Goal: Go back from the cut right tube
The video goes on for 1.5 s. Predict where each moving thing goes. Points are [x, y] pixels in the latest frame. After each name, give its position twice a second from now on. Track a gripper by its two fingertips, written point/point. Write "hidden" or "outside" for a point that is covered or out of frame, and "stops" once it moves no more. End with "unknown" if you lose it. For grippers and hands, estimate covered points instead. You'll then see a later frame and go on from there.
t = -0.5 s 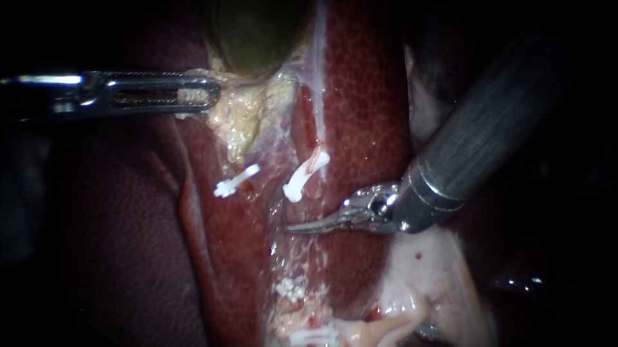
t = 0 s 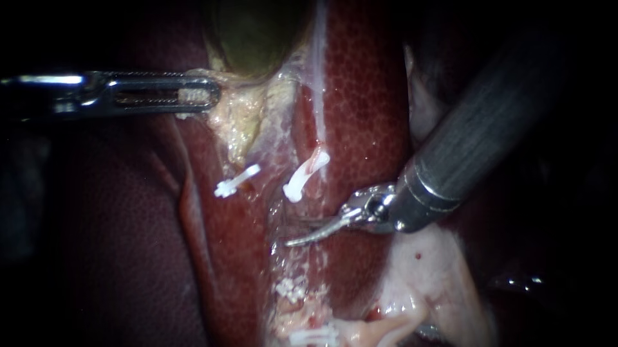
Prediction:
right gripper: [287, 221]/[286, 245] [300, 225]/[299, 251] [345, 205]/[354, 247] [361, 180]/[368, 228]

